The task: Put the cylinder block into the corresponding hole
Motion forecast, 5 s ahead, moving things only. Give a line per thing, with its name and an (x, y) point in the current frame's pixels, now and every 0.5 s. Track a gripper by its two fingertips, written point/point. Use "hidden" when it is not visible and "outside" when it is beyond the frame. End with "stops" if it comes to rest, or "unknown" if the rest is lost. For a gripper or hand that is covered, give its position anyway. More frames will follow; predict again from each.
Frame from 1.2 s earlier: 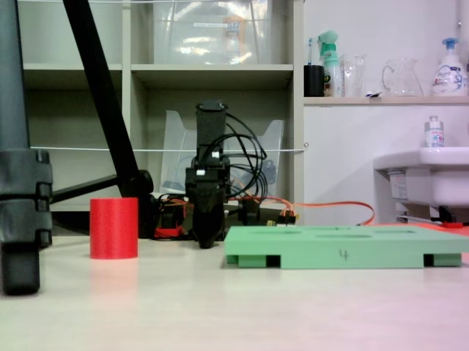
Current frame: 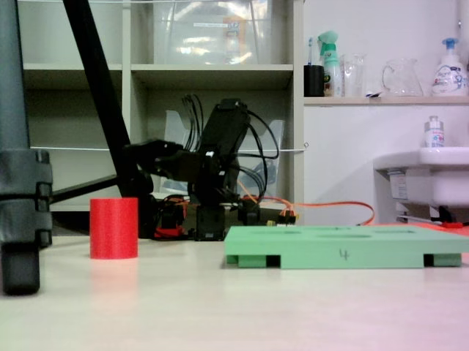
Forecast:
red cylinder block: (114, 228) (114, 228) (113, 228) (111, 228) (107, 227) (138, 222) (221, 209) (305, 197) (339, 199) (340, 211) (341, 224)
black robot gripper: (129, 152)/(124, 150) (140, 189)/(119, 185) (141, 216)/(106, 211) (128, 218)/(93, 215) (120, 217)/(87, 214) (151, 211)/(117, 210) (241, 198)/(201, 200) (332, 186)/(285, 190) (370, 188)/(318, 193) (372, 201)/(319, 206) (375, 211)/(315, 214)

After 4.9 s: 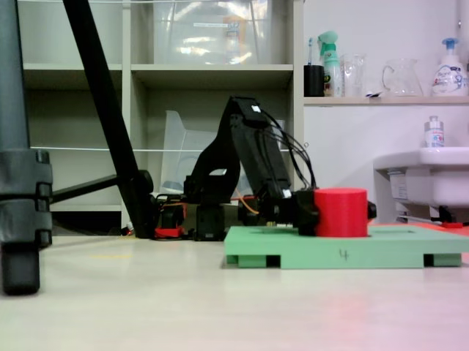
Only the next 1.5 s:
black robot gripper: (374, 211)/(320, 216) (367, 185)/(336, 186) (264, 149)/(257, 149) (199, 191)/(193, 191)

